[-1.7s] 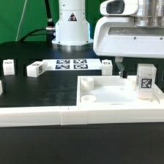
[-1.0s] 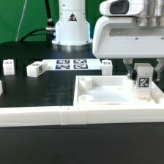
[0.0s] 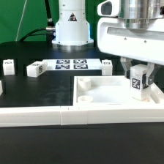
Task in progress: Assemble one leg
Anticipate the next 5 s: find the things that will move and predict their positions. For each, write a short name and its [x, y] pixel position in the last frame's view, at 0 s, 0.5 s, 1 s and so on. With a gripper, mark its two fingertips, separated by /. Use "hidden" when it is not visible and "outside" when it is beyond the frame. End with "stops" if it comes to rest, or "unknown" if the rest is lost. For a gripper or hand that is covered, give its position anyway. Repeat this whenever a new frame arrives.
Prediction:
white table leg: [140, 83] [142, 83] [143, 83] [143, 83] [143, 83] [143, 83] [143, 83] [140, 82] [142, 83] [144, 84] [145, 84]
white square tabletop: [115, 92] [116, 92] [116, 92] [116, 92] [116, 92] [116, 92] [116, 92] [114, 91] [117, 92] [118, 92] [118, 92]
gripper: [133, 79]/[145, 83] [137, 78]/[142, 83] [140, 78]/[141, 83] [139, 76]/[149, 86] [133, 76]/[158, 84] [128, 78]/[161, 81] [124, 80]/[157, 79] [133, 80]/[148, 80] [134, 79]/[148, 82] [137, 78]/[143, 83] [138, 78]/[140, 83]

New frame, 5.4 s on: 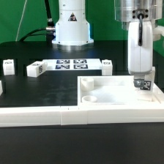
gripper: [139, 78]/[139, 83] [135, 75]/[149, 86] [133, 76]/[159, 83] [131, 79]/outside [138, 80]/[156, 80] [140, 79]/[154, 81] [140, 79]/[150, 82] [147, 78]/[149, 83] [149, 76]/[149, 85] [142, 76]/[156, 86] [136, 77]/[163, 83]

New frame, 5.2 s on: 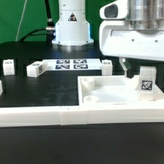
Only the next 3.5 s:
gripper: [133, 78]/outside [132, 80]/[162, 80] [139, 80]/[154, 80] [138, 79]/[152, 81] [141, 78]/[149, 82] [145, 77]/[145, 82] [145, 78]/[144, 82] [146, 75]/[145, 85]

